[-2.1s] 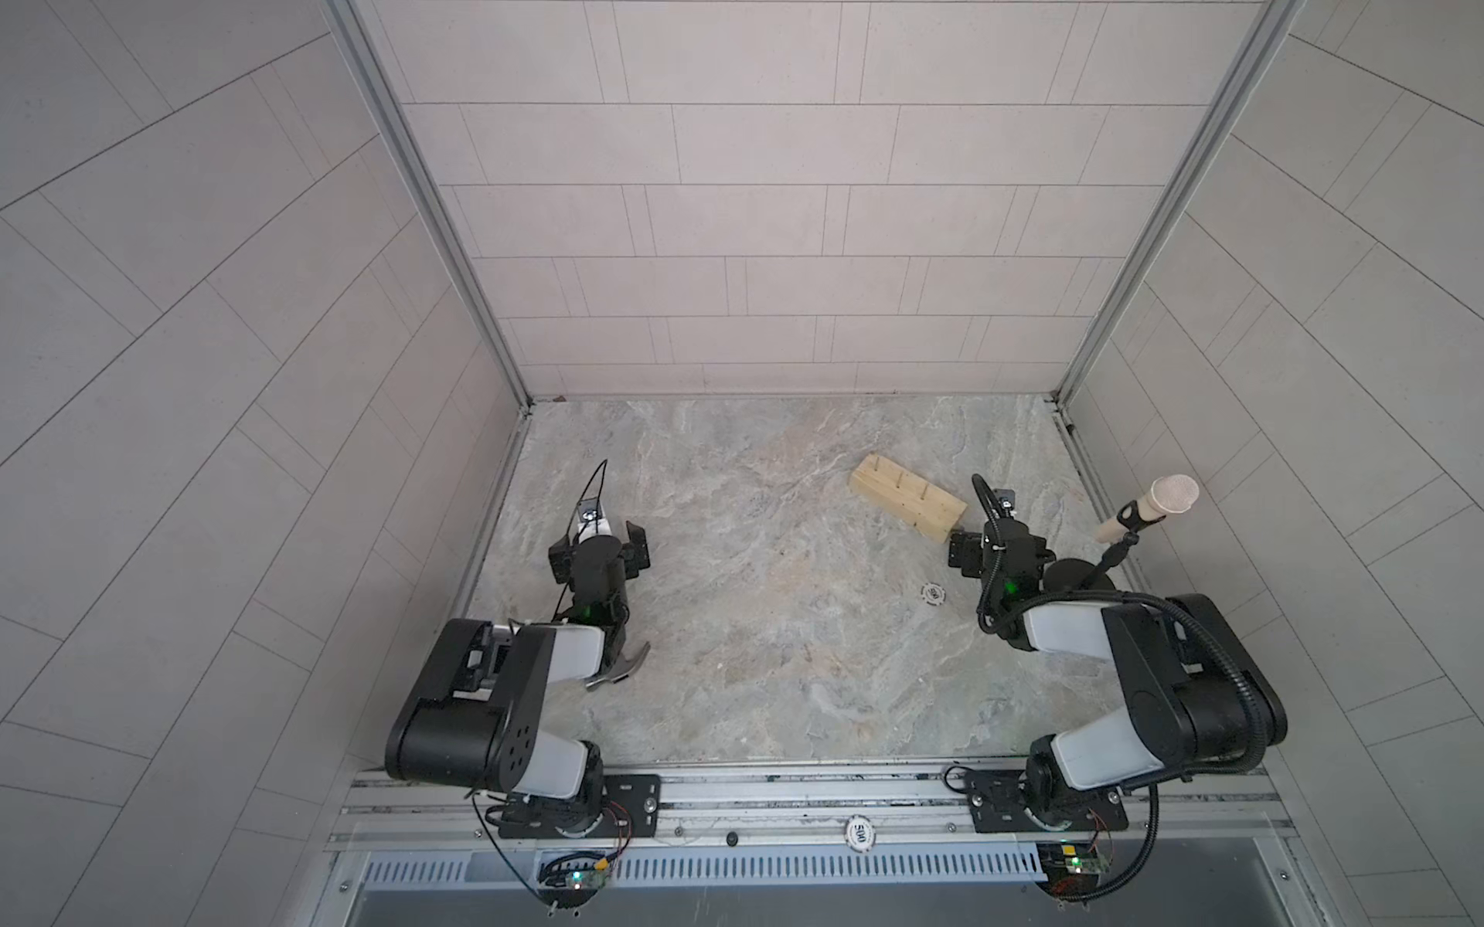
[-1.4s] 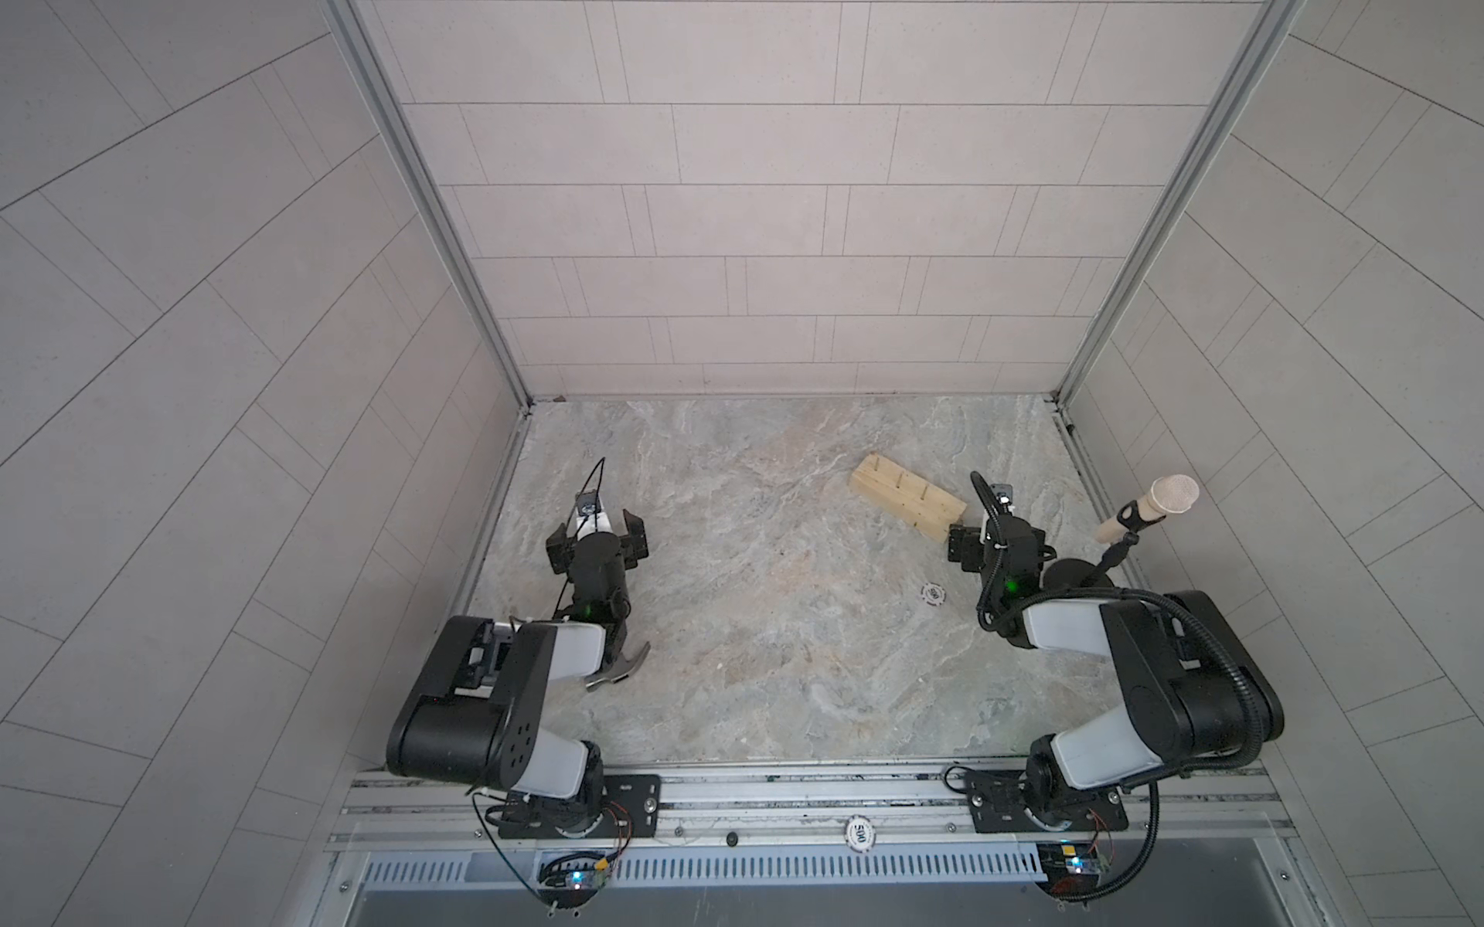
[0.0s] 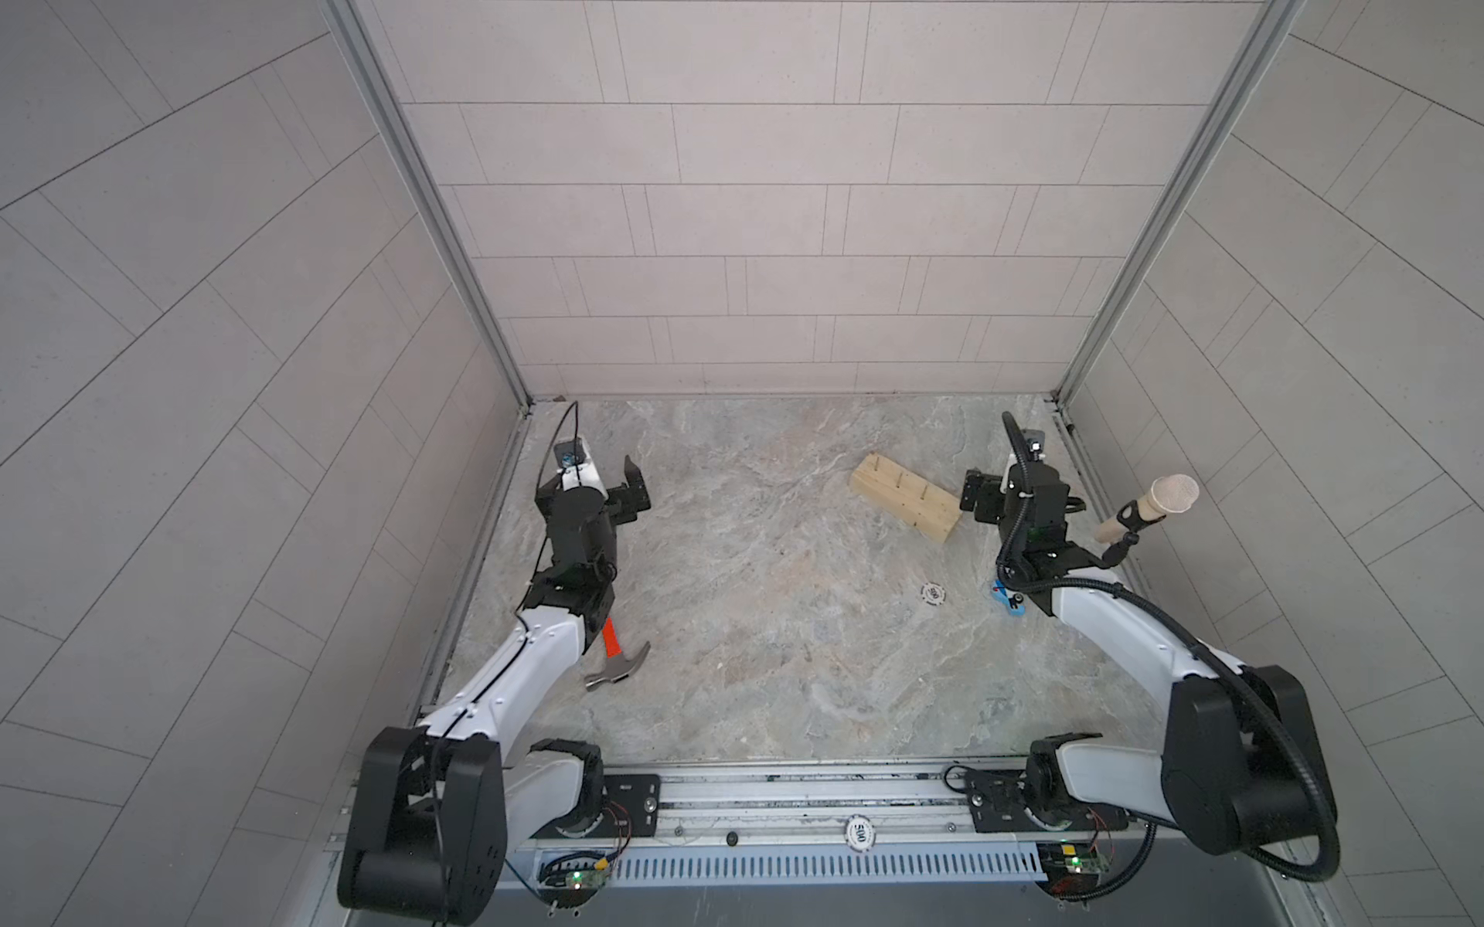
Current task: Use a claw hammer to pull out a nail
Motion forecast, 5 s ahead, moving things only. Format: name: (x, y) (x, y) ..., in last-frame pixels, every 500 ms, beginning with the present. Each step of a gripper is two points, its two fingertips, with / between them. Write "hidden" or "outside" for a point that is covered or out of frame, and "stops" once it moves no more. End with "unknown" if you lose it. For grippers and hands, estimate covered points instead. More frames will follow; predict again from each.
claw hammer with red and black handle: (601, 610) (601, 610) (601, 610) (601, 610) (601, 610) (601, 610) (603, 610) (603, 610) (605, 607) (634, 599) (658, 591)
left gripper: (552, 470)/(628, 457) (669, 443)/(716, 443) (679, 503)/(716, 504) (589, 596)/(645, 584) (596, 635)/(652, 623) (601, 640)/(656, 626) (601, 637)/(656, 623) (603, 642)/(642, 635) (608, 640)/(631, 635) (632, 624)/(655, 622) (651, 613)/(674, 613)
right gripper: (969, 473)/(1043, 482) (888, 452)/(932, 462) (841, 453)/(863, 463) (851, 440)/(876, 452) (858, 443)/(888, 454) (860, 440)/(890, 452) (860, 440)/(890, 452) (851, 450)/(876, 461) (851, 450)/(876, 461) (850, 453)/(864, 472) (847, 456)/(850, 482)

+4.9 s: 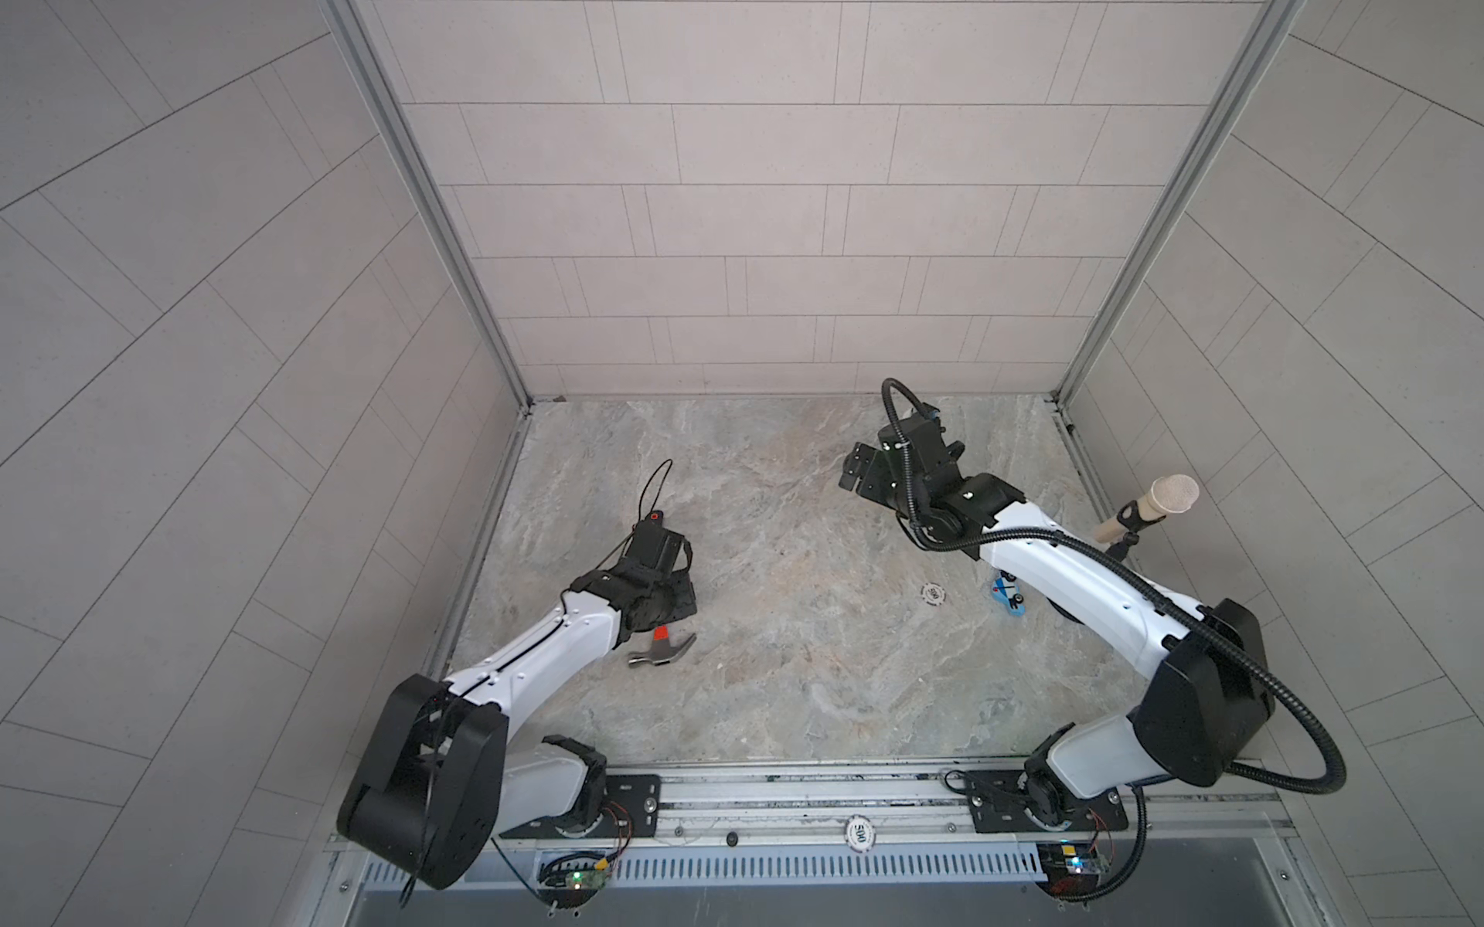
claw hammer with red and black handle: (658, 591) (658, 591) (658, 591) (669, 587) (687, 568) (700, 554) (713, 544) (723, 533) (727, 523) (751, 505) (804, 468)
left gripper: (652, 612)/(675, 612) (650, 616)/(673, 616) (651, 626)/(672, 626) (662, 624)/(682, 624) (678, 608)/(699, 608) (692, 595)/(711, 596) (706, 579)/(720, 589) (717, 565)/(728, 580) (723, 551)/(732, 569) (744, 519)/(749, 545) (721, 489)/(729, 515)
right gripper: (849, 457)/(853, 482) (838, 455)/(835, 484) (837, 454)/(832, 484) (835, 452)/(830, 482) (791, 460)/(782, 489) (740, 462)/(729, 490) (731, 457)/(723, 484) (726, 451)/(721, 476) (728, 442)/(725, 467) (754, 431)/(758, 452) (805, 405)/(819, 418)

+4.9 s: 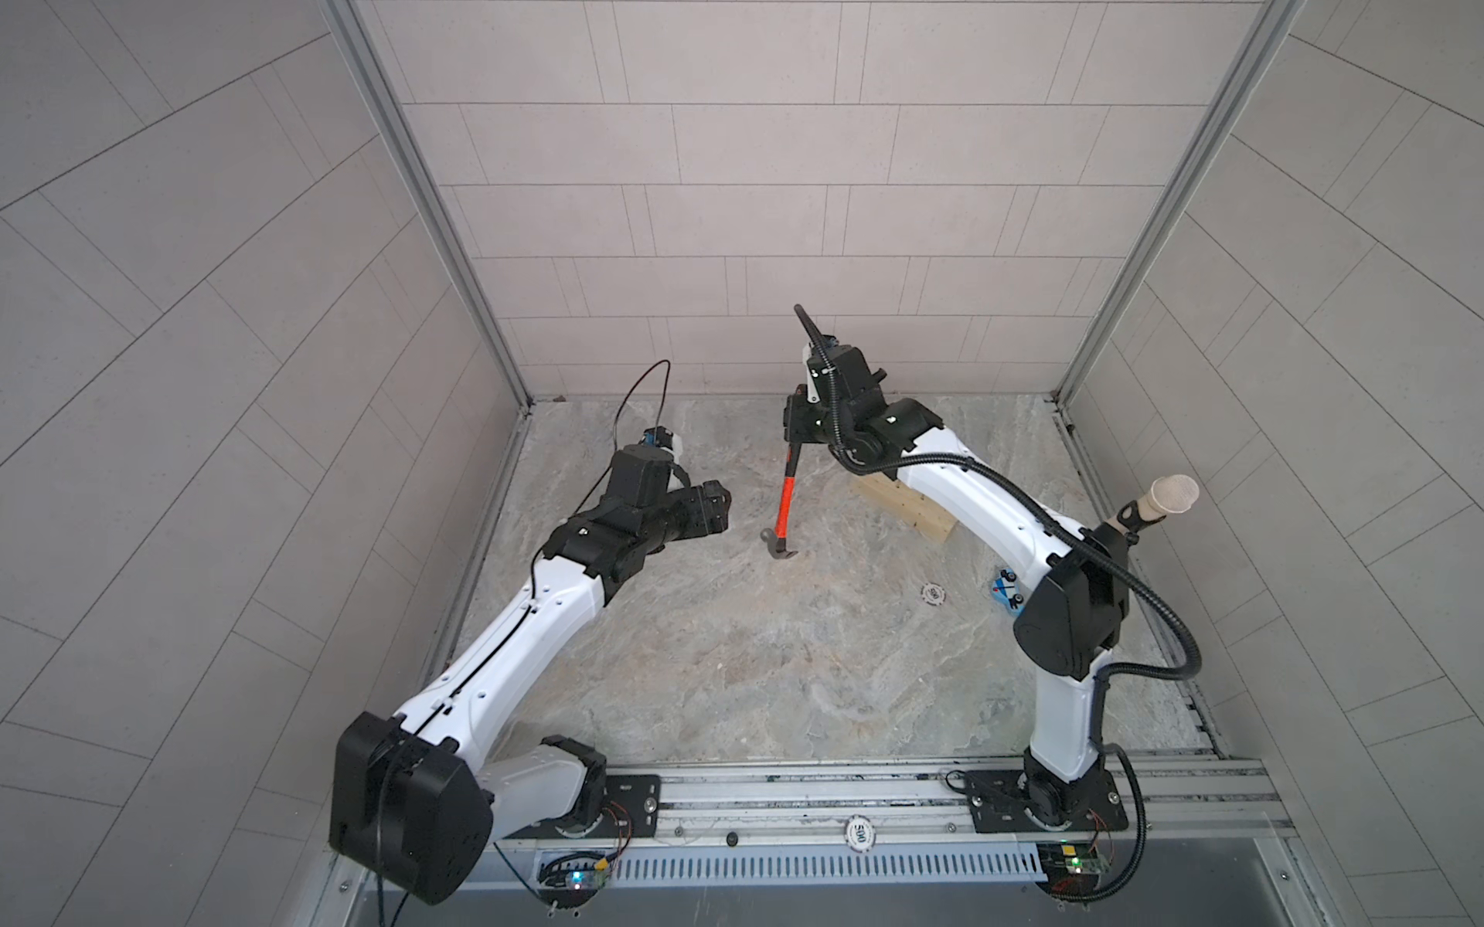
claw hammer with red and black handle: (788, 475) (867, 438) (937, 419) (955, 426) (965, 424) (947, 437) (929, 449) (901, 459) (882, 469) (853, 481) (814, 488)
wooden block with nails: (907, 496) (907, 496) (907, 496) (907, 496) (907, 496) (892, 504) (877, 513) (854, 518) (838, 525) (816, 543) (790, 579)
left gripper: (719, 491)/(726, 517) (728, 482)/(740, 510) (786, 454)/(795, 484) (819, 463)/(823, 496) (814, 466)/(819, 498) (816, 463)/(821, 495) (818, 459)/(823, 492) (831, 466)/(836, 497) (827, 488)/(834, 517) (808, 516)/(815, 549) (801, 569)/(807, 606)
right gripper: (788, 410)/(802, 424) (869, 382)/(888, 392) (939, 368)/(960, 375) (953, 375)/(974, 380) (962, 371)/(983, 375) (945, 383)/(966, 388) (928, 396)/(949, 401) (901, 408)/(922, 412) (880, 418)/(901, 422) (850, 428)/(871, 433) (810, 435)/(831, 440)

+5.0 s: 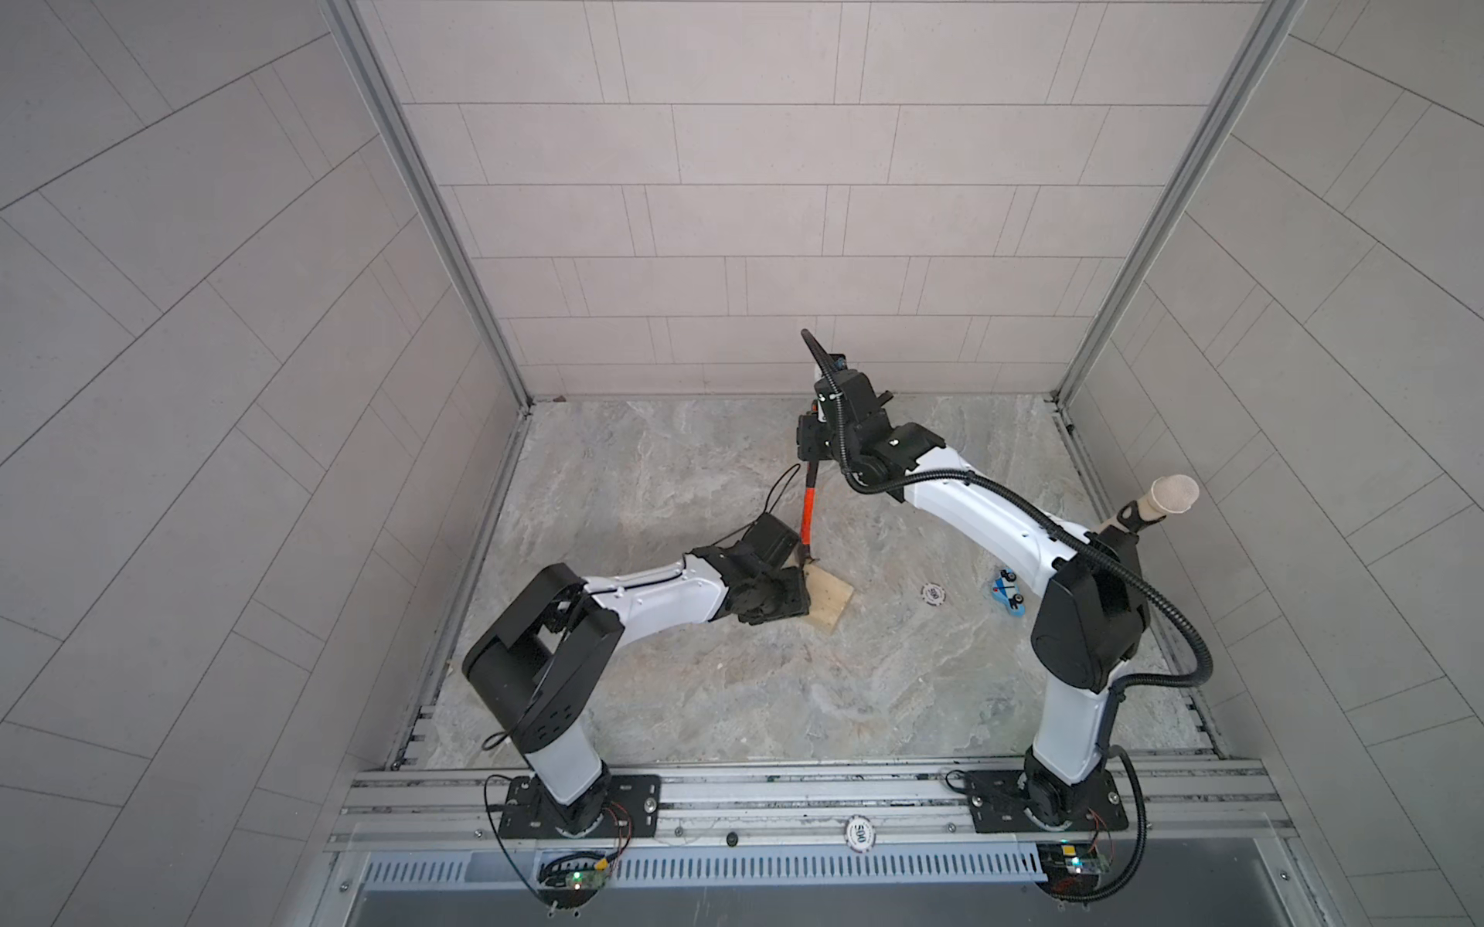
claw hammer with red and black handle: (812, 489) (853, 480) (893, 519) (892, 537) (870, 532) (861, 504) (865, 493) (870, 485) (860, 477) (819, 465) (789, 465)
left gripper: (800, 572)/(807, 610) (770, 534)/(776, 571) (728, 512)/(734, 549) (718, 511)/(729, 545) (727, 515)/(744, 545) (730, 513)/(748, 543) (724, 520)/(738, 550) (711, 515)/(723, 547) (704, 495)/(714, 528) (730, 483)/(740, 509) (756, 484)/(767, 506)
right gripper: (807, 436)/(828, 440) (845, 427)/(866, 432) (889, 464)/(910, 469) (887, 481)/(907, 486) (860, 477)/(881, 481) (847, 451)/(868, 455) (856, 441)/(877, 446) (865, 434)/(885, 438) (857, 425)/(876, 431) (820, 408)/(834, 423) (792, 401)/(799, 420)

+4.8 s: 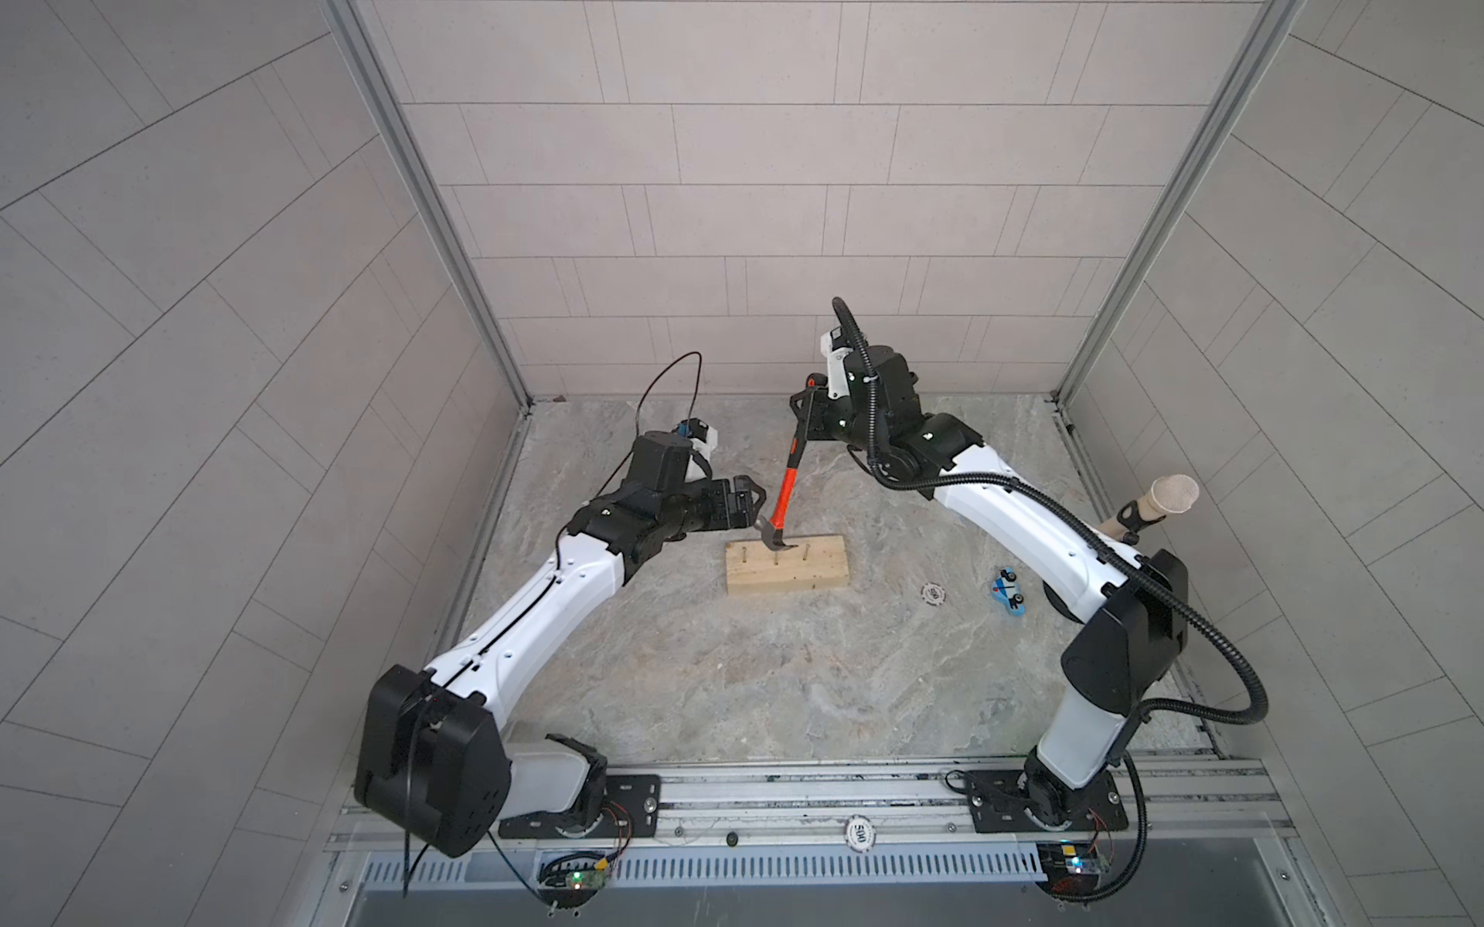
claw hammer with red and black handle: (793, 466) (785, 465) (777, 463) (773, 464) (756, 457) (759, 459) (763, 461) (766, 462) (774, 469) (792, 474) (811, 456)
left gripper: (751, 482)/(763, 505) (762, 486)/(772, 508) (772, 489)/(781, 510) (772, 490)/(781, 509) (761, 484)/(765, 505) (763, 487)/(769, 506) (765, 489)/(772, 508) (768, 490)/(775, 510) (763, 483)/(771, 505) (738, 466)/(748, 489) (711, 494)/(724, 521)
right gripper: (798, 403)/(805, 422) (785, 399)/(792, 418) (772, 394)/(779, 415) (771, 396)/(779, 416) (768, 396)/(777, 419) (765, 396)/(773, 419) (763, 396)/(770, 419) (751, 400)/(759, 422) (765, 410)/(775, 428) (786, 420)/(798, 435) (806, 406)/(819, 421)

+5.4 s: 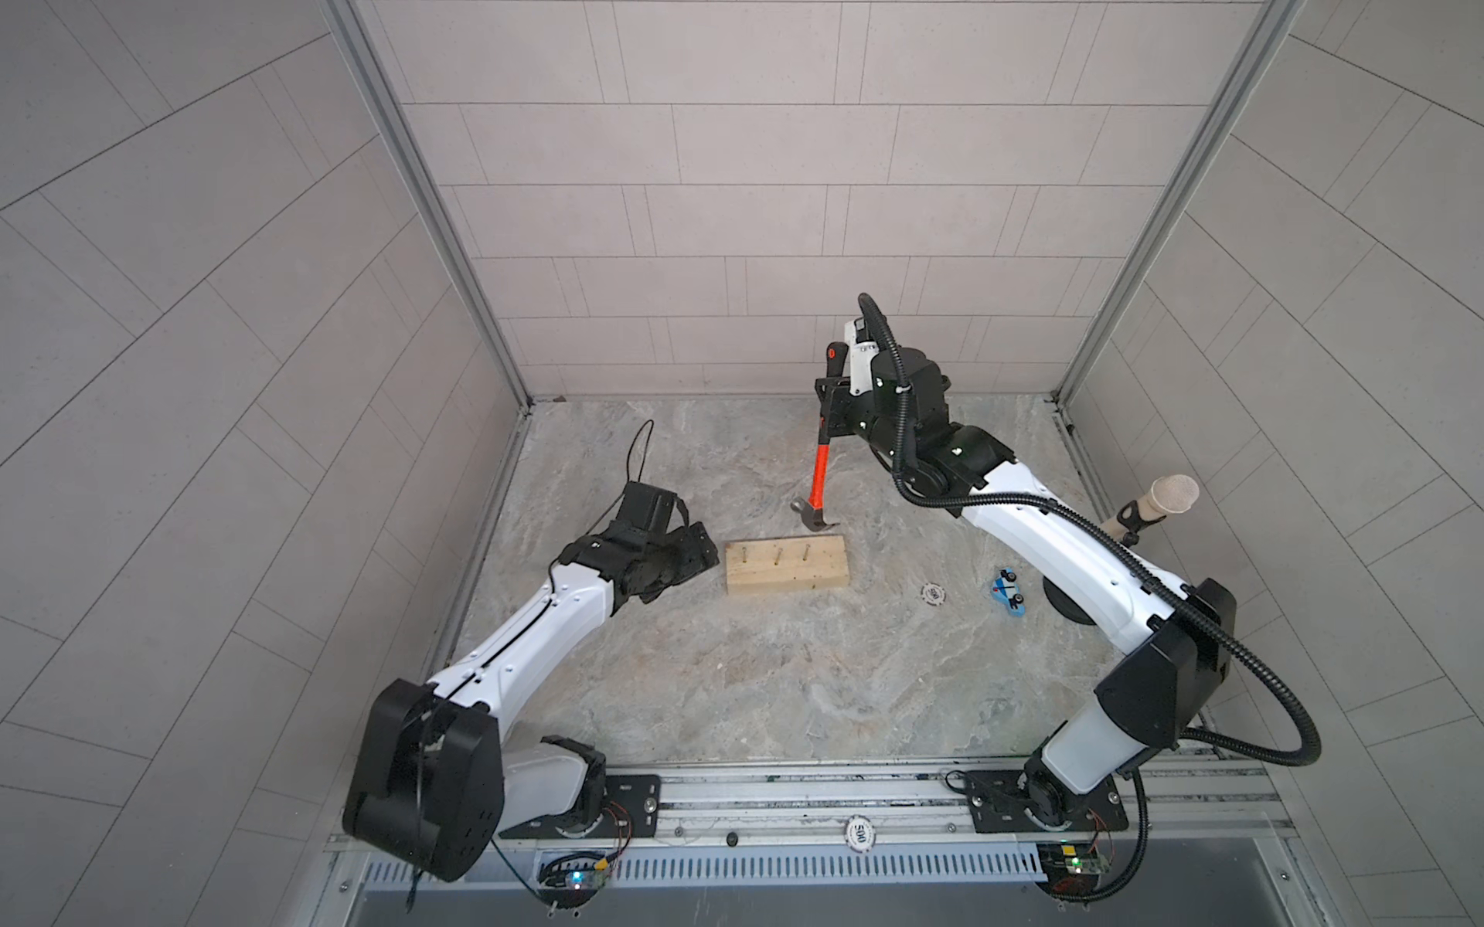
claw hammer with red and black handle: (823, 440) (814, 452) (789, 459) (772, 462) (761, 465) (750, 475) (740, 487) stops
left gripper: (703, 528)/(714, 559) (723, 554)/(737, 586) (732, 557)/(744, 591) (736, 556)/(749, 590) (736, 549)/(750, 584) (728, 544)/(741, 579) stops
right gripper: (823, 394)/(835, 410) (809, 422)/(826, 431) (779, 430)/(797, 436) (761, 435)/(779, 440) (748, 440)/(767, 445) (734, 453)/(753, 457) (721, 466)/(740, 470) (718, 476)/(736, 481) (714, 481)/(732, 485) (711, 472)/(730, 476) (707, 459)/(726, 463)

